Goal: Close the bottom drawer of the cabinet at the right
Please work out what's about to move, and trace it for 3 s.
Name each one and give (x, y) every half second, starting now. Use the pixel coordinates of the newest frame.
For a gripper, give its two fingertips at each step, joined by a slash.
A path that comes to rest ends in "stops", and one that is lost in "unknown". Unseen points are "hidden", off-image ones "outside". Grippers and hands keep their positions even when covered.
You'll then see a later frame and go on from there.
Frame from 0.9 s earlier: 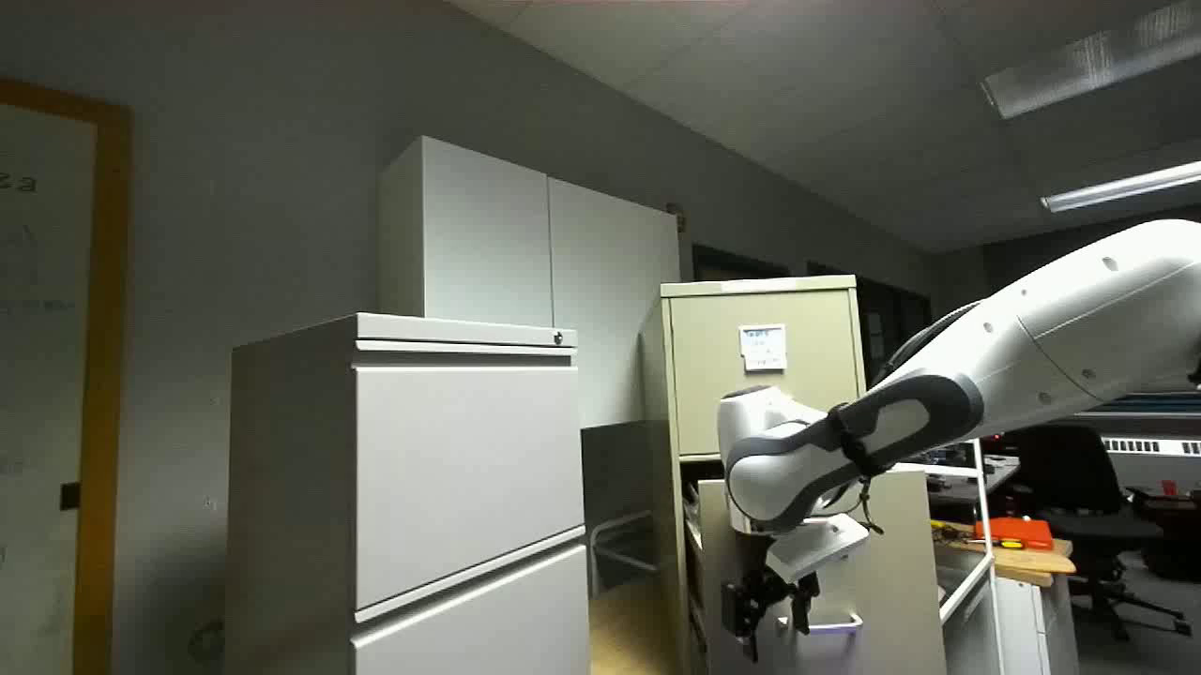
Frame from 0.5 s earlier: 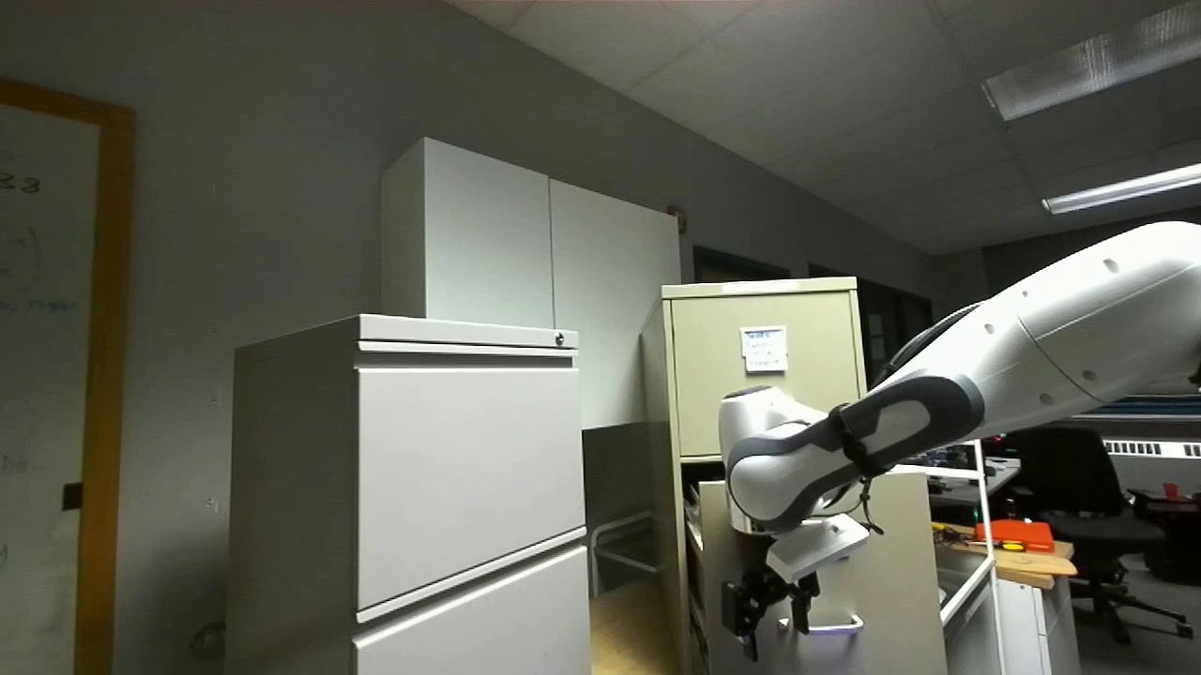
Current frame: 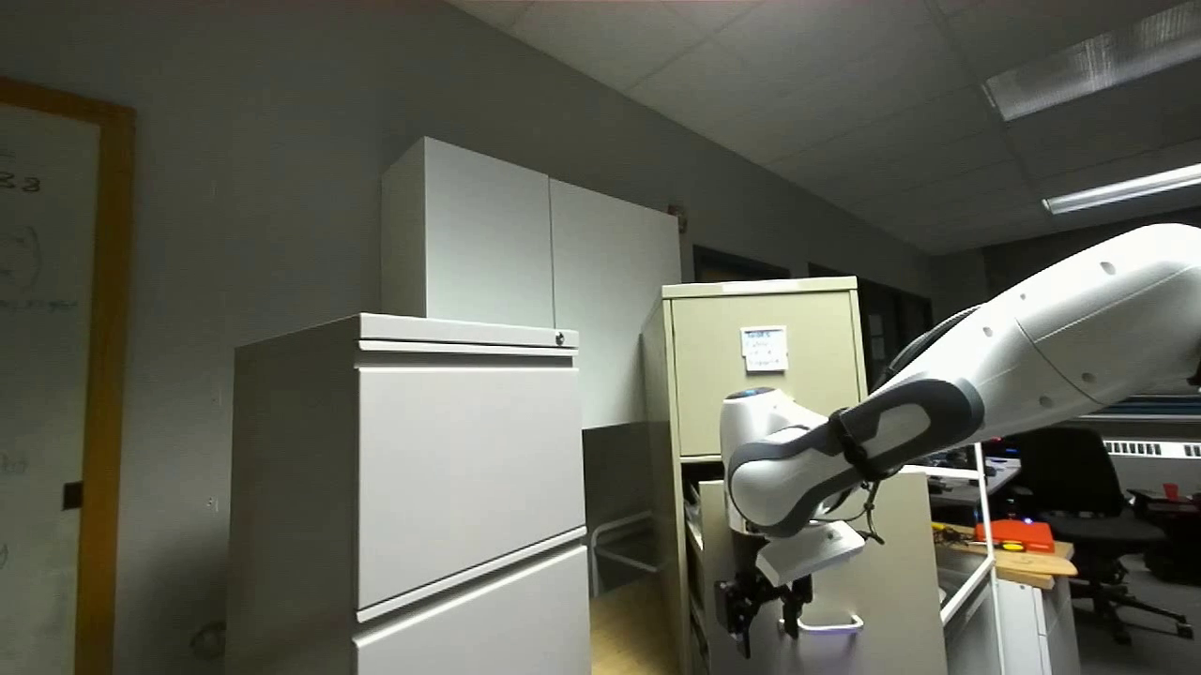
beige filing cabinet drawer: (813, 576) (813, 576) (813, 576) (807, 573) (799, 566) (785, 551) (779, 544)
gripper: (793, 633)/(748, 652) (776, 669)/outside (744, 620)/(743, 621) (746, 568)/(746, 568) (739, 554)/(738, 553) (734, 537)/(733, 536) (738, 525)/(737, 525)

